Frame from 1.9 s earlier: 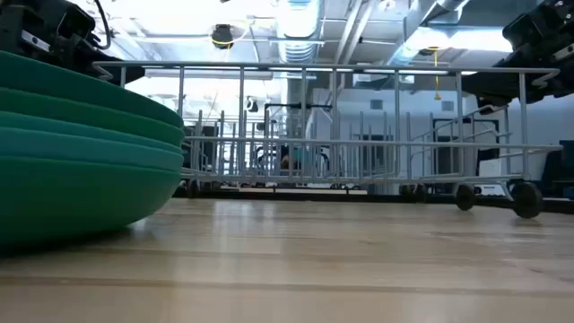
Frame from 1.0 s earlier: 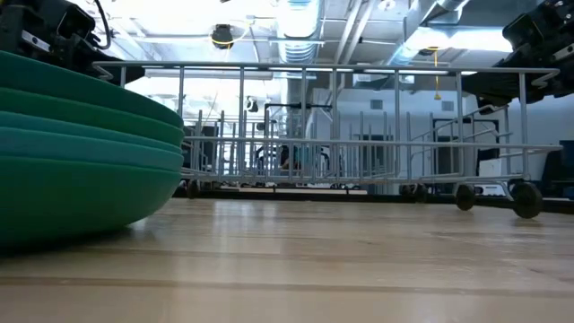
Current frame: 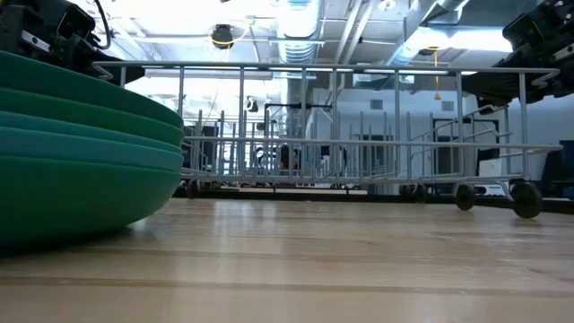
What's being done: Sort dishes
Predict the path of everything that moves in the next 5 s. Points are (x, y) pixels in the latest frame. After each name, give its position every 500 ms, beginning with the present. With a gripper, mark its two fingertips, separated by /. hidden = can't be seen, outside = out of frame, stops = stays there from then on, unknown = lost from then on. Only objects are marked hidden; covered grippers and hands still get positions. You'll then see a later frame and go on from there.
robot's left gripper: (150, 82)/(150, 82) (150, 82)/(150, 82) (150, 82)/(150, 82) (150, 82)/(150, 82) outside outside outside outside outside outside outside
robot's right gripper: (459, 91)/(458, 92) (459, 91)/(458, 92) (459, 91)/(458, 92) (459, 91)/(458, 92) (459, 91)/(458, 92) (459, 91)/(458, 92) (459, 91)/(458, 92) (458, 88)/(457, 89) (455, 37)/(454, 39) outside outside

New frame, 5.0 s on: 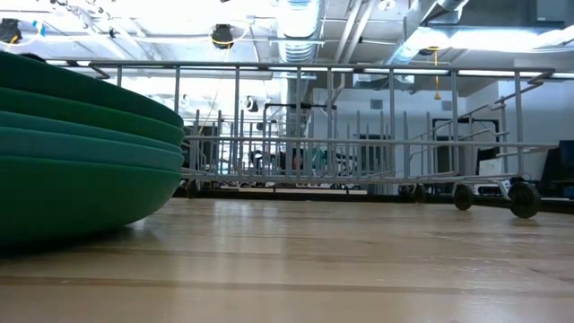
dark teal plate: (58, 100) (58, 100) (58, 100) (58, 100) (58, 100) (58, 100) (59, 99) (60, 97) (54, 100) (49, 106) (47, 104)
light teal plate: (58, 146) (58, 146) (58, 146) (58, 146) (58, 146) (58, 146) (58, 146) (58, 146) (53, 148) (48, 147) (45, 146)
light teal plate: (58, 163) (58, 163) (58, 163) (58, 163) (58, 163) (58, 163) (58, 163) (58, 163) (53, 165) (48, 164) (45, 164)
green plate: (58, 196) (58, 196) (58, 196) (58, 196) (58, 196) (58, 196) (58, 196) (58, 196) (53, 196) (48, 195) (45, 195)

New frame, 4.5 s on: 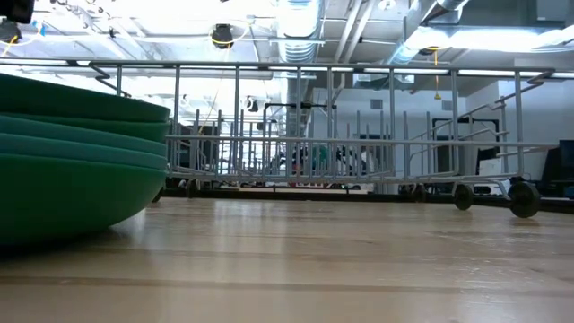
dark teal plate: (49, 106) (47, 104) (45, 103) (43, 101) (47, 97) (50, 91) (51, 78) (52, 70) (53, 71) (58, 66) (64, 59)
green plate: (49, 133) (48, 131) (46, 130) (44, 128) (47, 125) (50, 120) (51, 109) (53, 102) (54, 103) (59, 98) (64, 92)
light teal plate: (48, 147) (45, 146) (43, 145) (40, 144) (41, 144) (43, 143) (46, 141) (49, 139) stops
robot's right gripper: outside outside outside outside (156, 44)/(192, 86) (164, 77)/(189, 99) (152, 62)/(173, 82) (164, 72)/(177, 84) (180, 86)/(180, 86) (148, 55)/(170, 76) (148, 54)/(174, 78)

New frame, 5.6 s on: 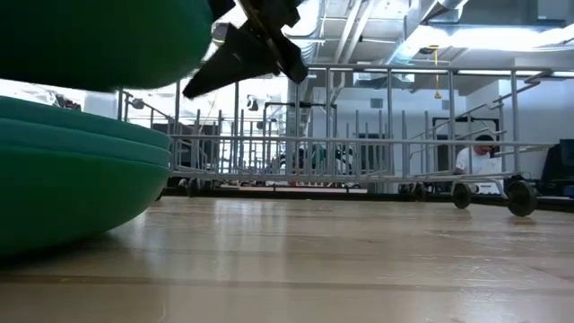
dark teal plate: (85, 9) (94, 22) (112, 58) (121, 68) (121, 69) (127, 65) (136, 61) (134, 60) (134, 44) (134, 25) (142, 4)
green plate: (85, 38) (94, 48) (109, 83) (121, 100) (121, 101) (127, 99) (136, 97) (134, 95) (134, 81) (134, 62) (140, 31)
light teal plate: (52, 136) (52, 136) (76, 126) (99, 103) stops
light teal plate: (52, 157) (52, 157) (76, 150) (99, 136) stops
green plate: (52, 195) (52, 195) (76, 199) (99, 197) stops
robot's left gripper: outside outside outside outside outside (13, 20)/outside outside outside outside outside outside
robot's right gripper: (158, 70)/(194, 97) (167, 75)/(178, 84) (165, 71)/(168, 72) (162, 65)/(165, 67) (163, 65)/(165, 67) (162, 64)/(165, 66) (162, 62)/(165, 64) (167, 70)/(170, 72) (169, 74)/(171, 76) (164, 72)/(172, 77) (181, 37)/(188, 44)

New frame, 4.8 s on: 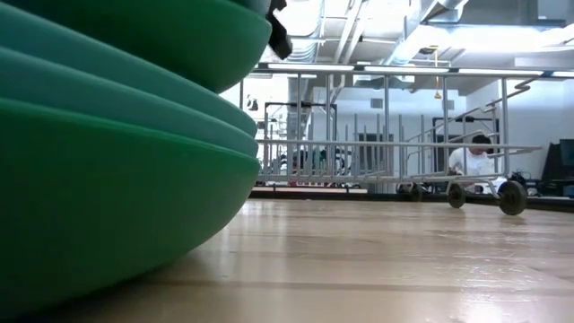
dark teal plate: (133, 4) (157, 4) (130, 4) (128, 4) (127, 4) (127, 5) (133, 31) (147, 73) (188, 37) (229, 0) hidden
green plate: (131, 38) (154, 22) (121, 65) (109, 73) (97, 80) (90, 85) (90, 85) (94, 84) (108, 80) (121, 76) (121, 76)
light teal plate: (99, 103) (99, 103) (99, 100) (96, 103) (92, 105) (91, 107) (91, 106) (95, 105) (109, 101) (122, 97) (122, 97)
light teal plate: (99, 136) (99, 136) (99, 135) (96, 136) (93, 137) (91, 138) (92, 138) (96, 136) (109, 132) (123, 128) (123, 128)
green plate: (99, 197) (99, 197) (99, 197) (96, 197) (93, 197) (91, 197) (92, 197) (96, 197) (109, 197) (123, 197) (123, 197)
robot's left gripper: outside outside outside outside outside (2, 16)/(2, 16) (5, 15)/(5, 14) (5, 8)/(4, 8) outside outside outside
robot's right gripper: (170, 51)/(178, 57) (185, 28)/(192, 35) (167, 15)/(192, 40) outside/(216, 5) outside (175, 13)/(208, 52) (175, 33)/(193, 54) (173, 80)/(175, 81) (201, 58)/(201, 58) outside outside

